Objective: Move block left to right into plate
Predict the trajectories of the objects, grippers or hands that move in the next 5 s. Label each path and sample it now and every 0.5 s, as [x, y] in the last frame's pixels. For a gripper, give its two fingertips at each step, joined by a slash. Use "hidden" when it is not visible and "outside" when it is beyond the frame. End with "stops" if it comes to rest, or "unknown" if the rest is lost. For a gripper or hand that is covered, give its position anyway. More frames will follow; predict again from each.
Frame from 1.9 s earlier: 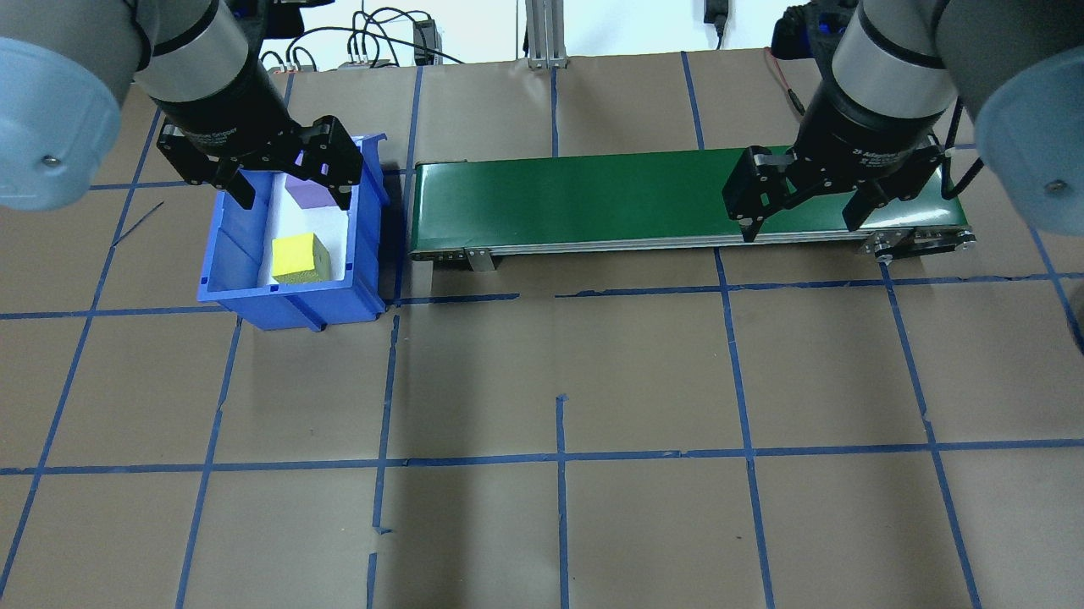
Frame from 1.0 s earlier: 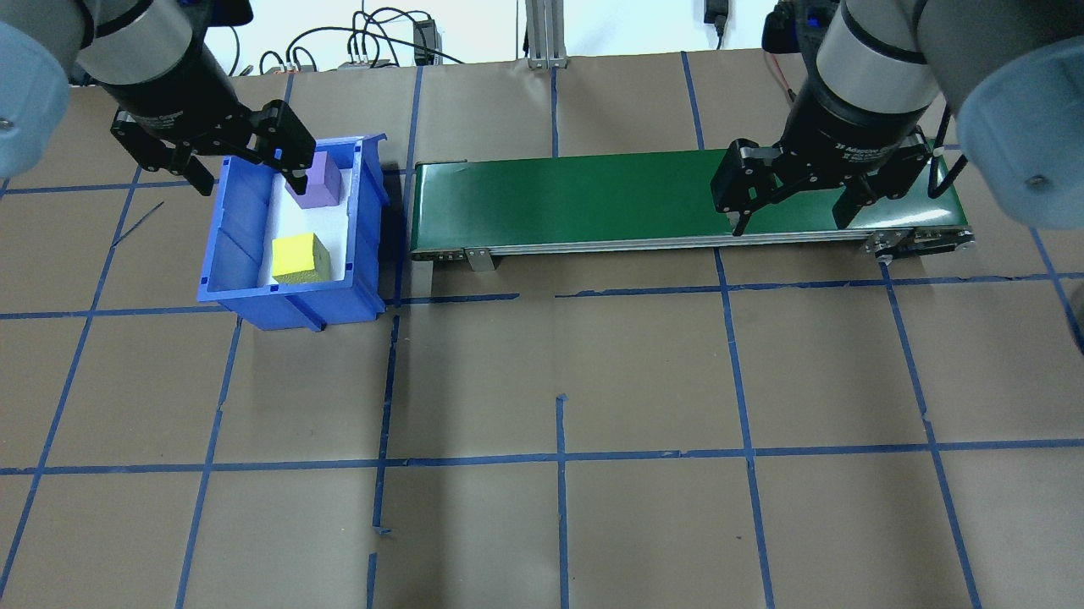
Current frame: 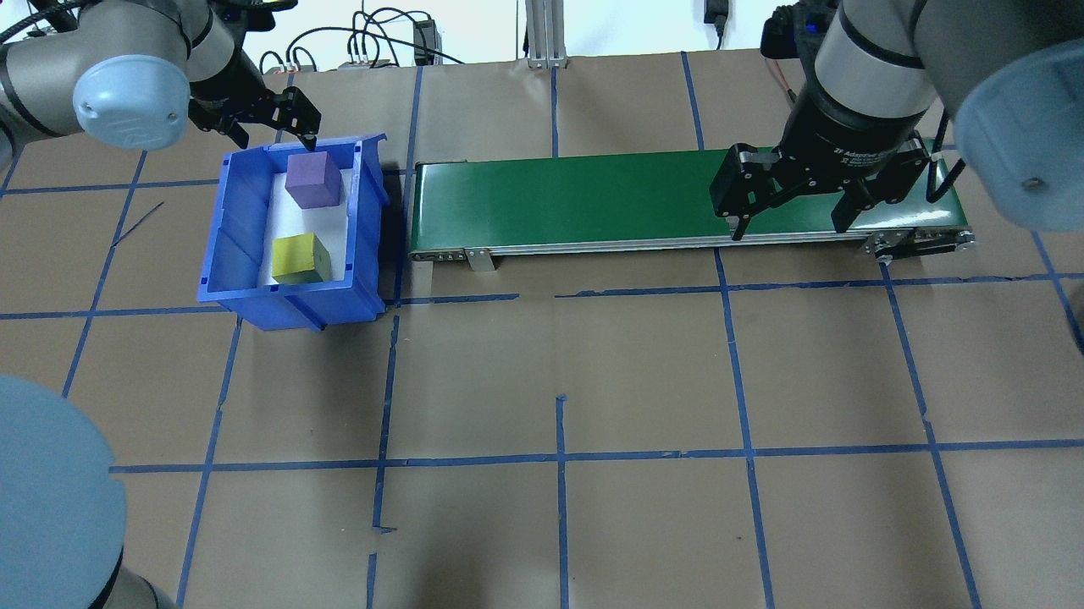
purple block: [313, 179] [313, 179] [313, 179] [311, 176] [299, 161] [286, 143] [354, 149] [449, 193] [467, 202] [489, 198] [512, 196]
robot's left gripper: [249, 143]/[312, 145] [272, 147]/[329, 149] [286, 163]/[340, 165] [306, 185]/[342, 186] [308, 176]/[332, 177] [281, 143]/[308, 143] [358, 144]/[387, 146] [432, 192]/[481, 198] [433, 189]/[492, 196] [425, 165]/[487, 166] [364, 142]/[428, 137]
robot's right gripper: [737, 231]/[833, 225] [737, 230]/[833, 224] [736, 232]/[832, 226] [735, 232]/[831, 226] [730, 229]/[826, 224] [731, 230]/[826, 224] [731, 229]/[826, 224] [739, 228]/[834, 222] [741, 219]/[836, 213] [746, 211]/[841, 204] [764, 207]/[860, 202]

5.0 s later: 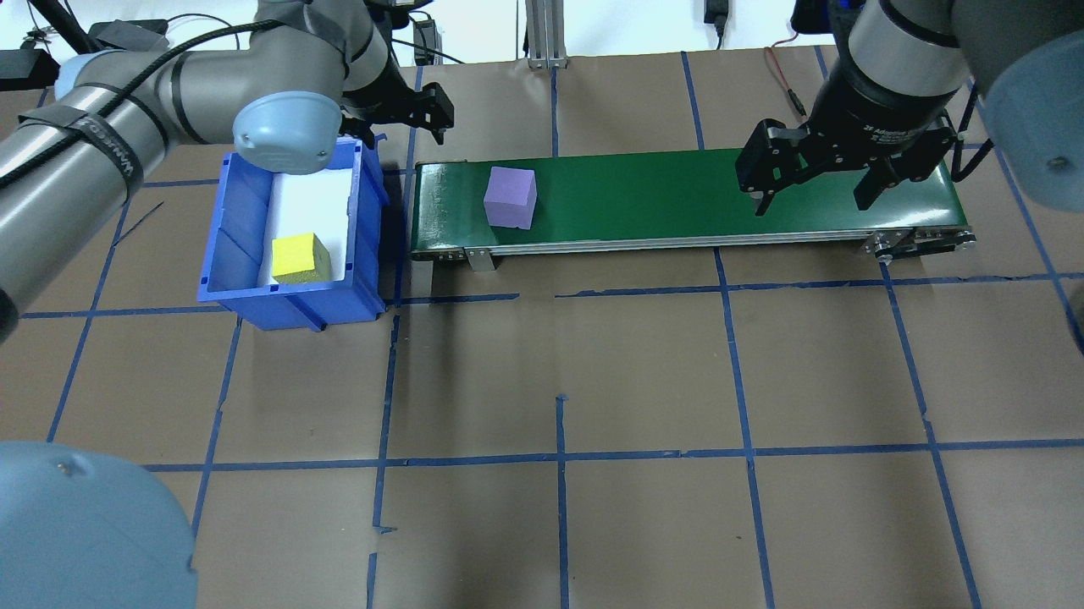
purple block: [510, 196] [533, 196] [557, 194] [579, 193] [603, 193] [626, 191] [650, 189] [673, 188] [697, 188] [720, 187] [743, 185]
yellow block: [300, 259] [300, 259] [300, 259] [300, 259] [299, 258] [290, 248] [296, 181] [384, 171] [446, 191] [463, 202] [481, 200]
robot's left gripper: [375, 144]/[439, 139] [275, 160]/[339, 157] [251, 231]/[313, 228] [261, 258]/[321, 255] [288, 270]/[321, 268] [284, 249]/[312, 247] [281, 166]/[312, 166] [380, 146]/[410, 150] [442, 193]/[471, 198] [439, 194]/[497, 202] [432, 174]/[493, 181]
robot's right gripper: [760, 207]/[856, 202] [784, 206]/[882, 201] [797, 144]/[880, 148] [853, 119]/[919, 129] [843, 143]/[891, 159] [827, 156]/[871, 173] [825, 158]/[869, 176] stops

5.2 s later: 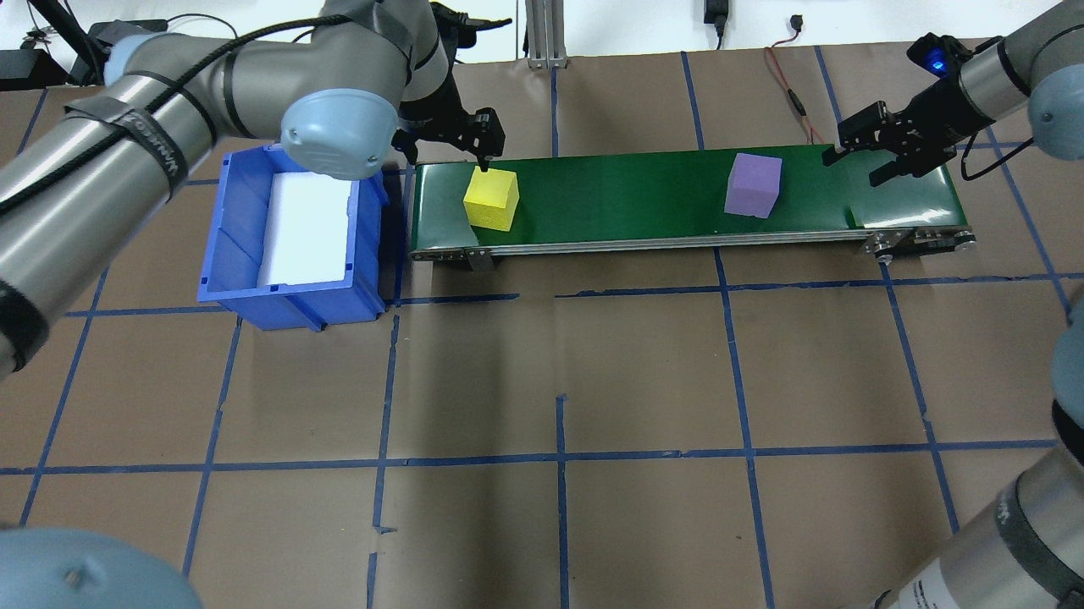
purple block: [754, 184] [777, 183] [799, 183] [822, 182] [845, 180] [869, 181] [896, 184] [963, 187] [1059, 205] hidden hidden
yellow block: [491, 198] [514, 196] [535, 195] [558, 195] [581, 193] [603, 192] [625, 191] [648, 189] [670, 189] [692, 188] [715, 188]
robot's left gripper: [417, 159]/[484, 165] [341, 153]/[423, 159] [293, 183]/[381, 187] [289, 184]/[377, 186] [280, 179]/[369, 180] [257, 170]/[346, 169] stops
robot's right gripper: [824, 161]/[868, 181] [824, 157]/[868, 178] [820, 154]/[864, 176] [821, 154]/[864, 177] [824, 156]/[869, 177] [838, 173]/[867, 184] [870, 190]/[888, 194] [938, 191]/[957, 190] outside outside outside

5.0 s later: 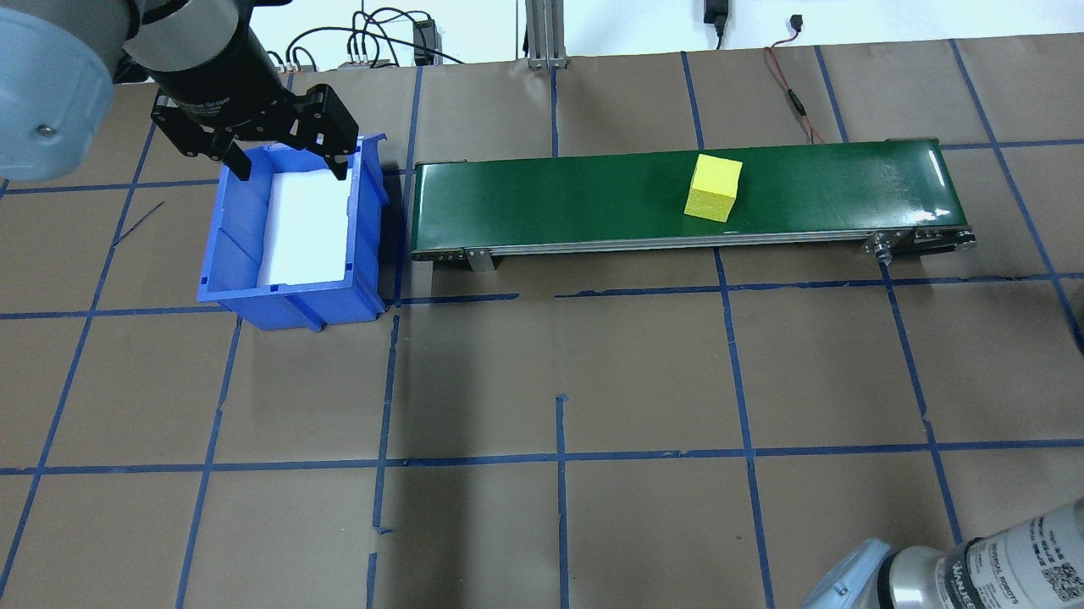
yellow block: [713, 188] [736, 186] [759, 184] [784, 184] [806, 183] [827, 183] [850, 185] [899, 195] [1047, 255] hidden hidden
robot's right gripper: outside outside [976, 169]/[1035, 174] [832, 134]/[884, 161] [809, 142]/[857, 174] [803, 157]/[851, 188] [824, 190]/[839, 198] [875, 196]/[889, 199] [1040, 265]/[1055, 266] outside outside

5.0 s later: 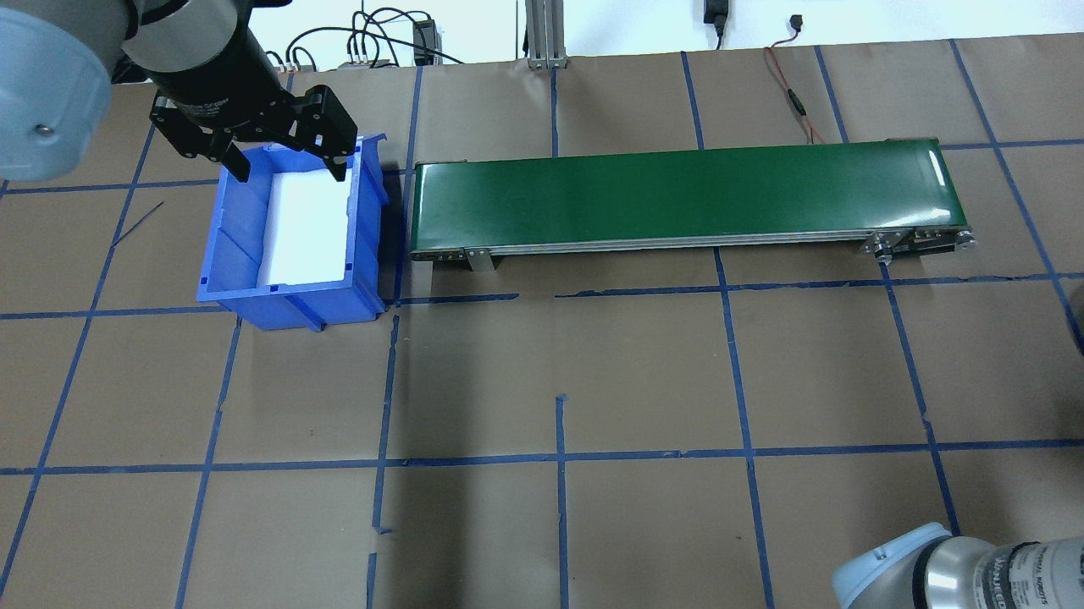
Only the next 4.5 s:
robot's right gripper: outside outside outside outside [918, 230]/[1000, 223] [733, 219]/[820, 211] [686, 209]/[777, 206] [680, 208]/[771, 207] [719, 200]/[810, 203] [762, 195]/[858, 195]

